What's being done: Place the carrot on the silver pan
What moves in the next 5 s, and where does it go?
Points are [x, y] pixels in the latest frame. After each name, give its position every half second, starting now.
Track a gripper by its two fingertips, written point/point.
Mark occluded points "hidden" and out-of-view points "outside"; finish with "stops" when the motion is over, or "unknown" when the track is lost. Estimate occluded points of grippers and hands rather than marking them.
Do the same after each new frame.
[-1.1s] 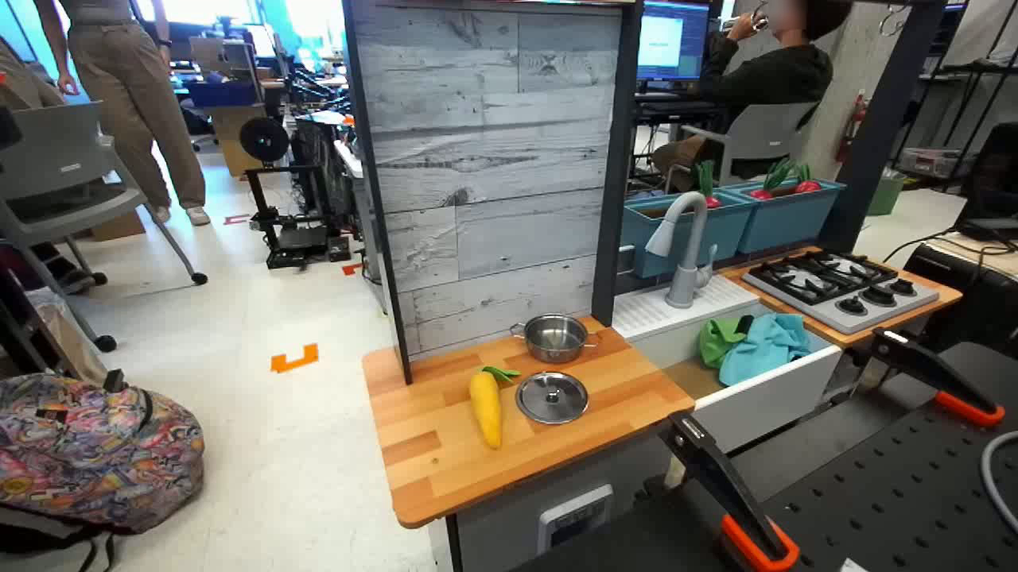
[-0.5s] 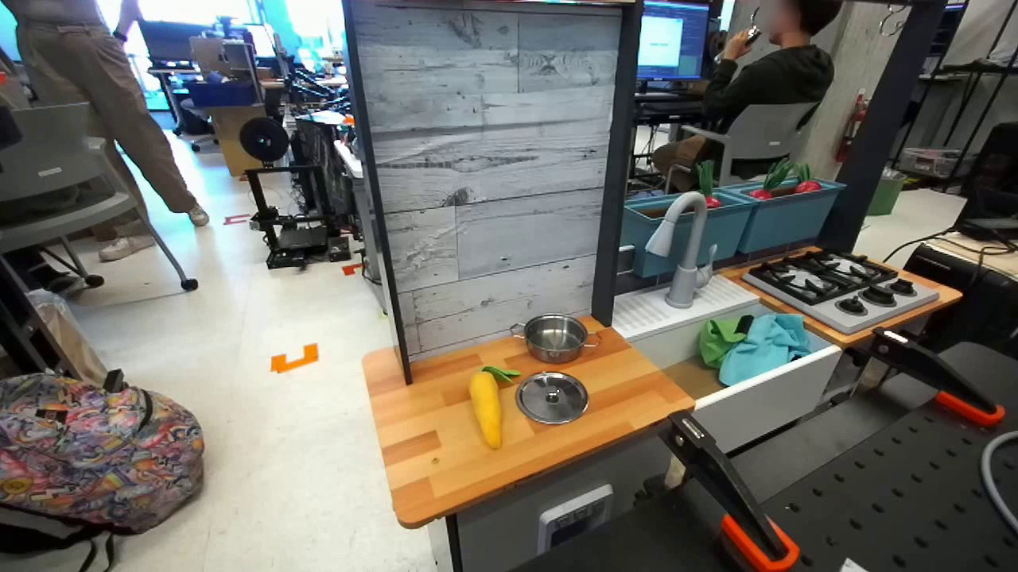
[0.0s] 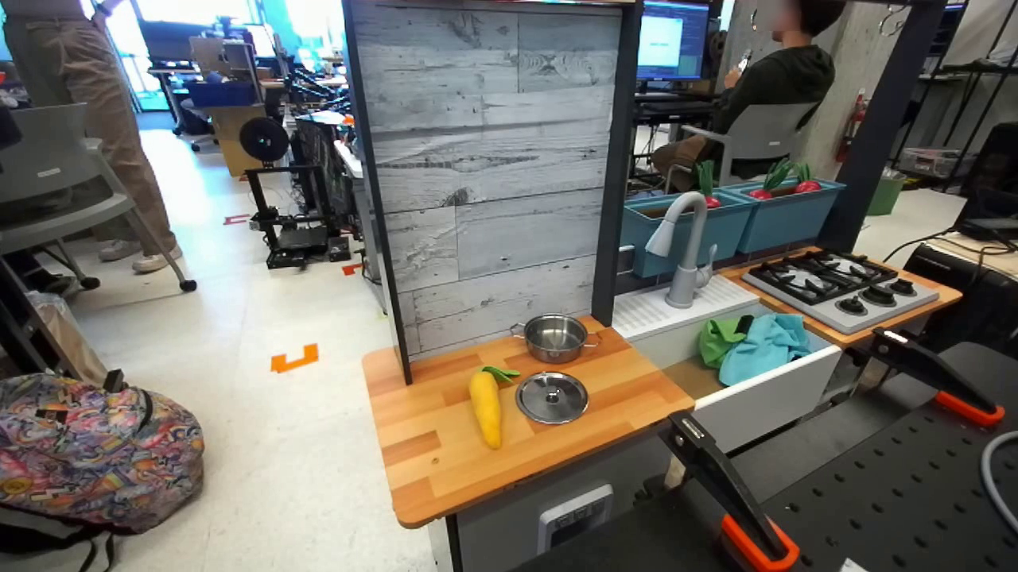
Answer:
gripper: outside outside [593, 186]/[508, 189] [538, 320]/[455, 331] [504, 373]/[417, 385] [516, 383]/[437, 399] [545, 372]/[474, 389] [535, 377]/[468, 396] [527, 379]/[467, 394] [508, 387]/[486, 393] [496, 394]/[489, 396]

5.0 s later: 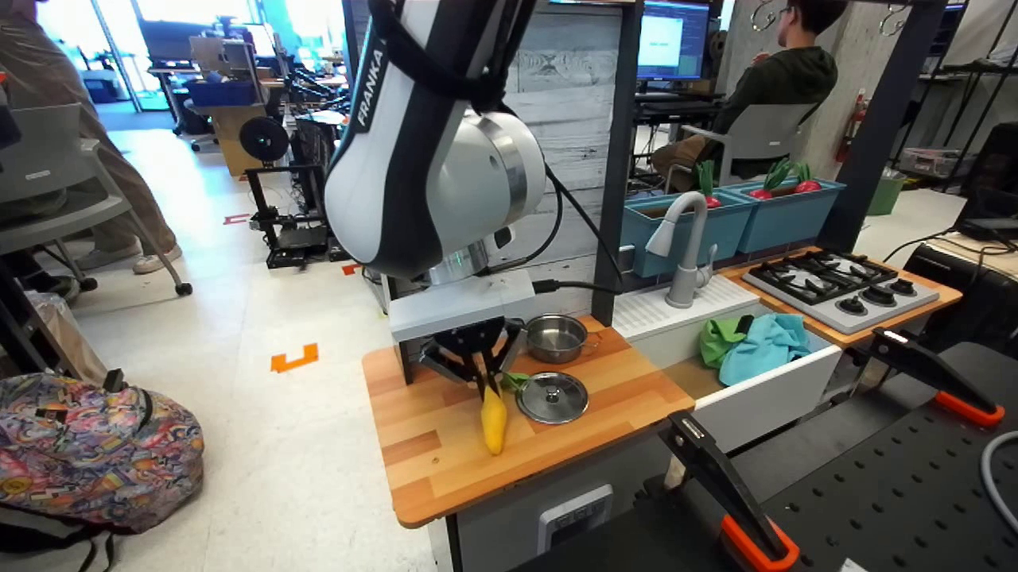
yellow plush carrot with green leaves: [496, 413] [510, 385] [526, 364] [543, 344] [560, 324] [566, 335] [558, 334] [550, 332] stops
gripper: [496, 394]/[489, 396] [511, 368]/[504, 370] [542, 333]/[535, 334] [563, 317]/[557, 317] [567, 313]/[560, 312] [574, 327]/[568, 325] [577, 331]/[555, 326] [585, 329]/[534, 316] [574, 327]/[517, 314] [578, 317]/[508, 322] [584, 287]/[509, 313]

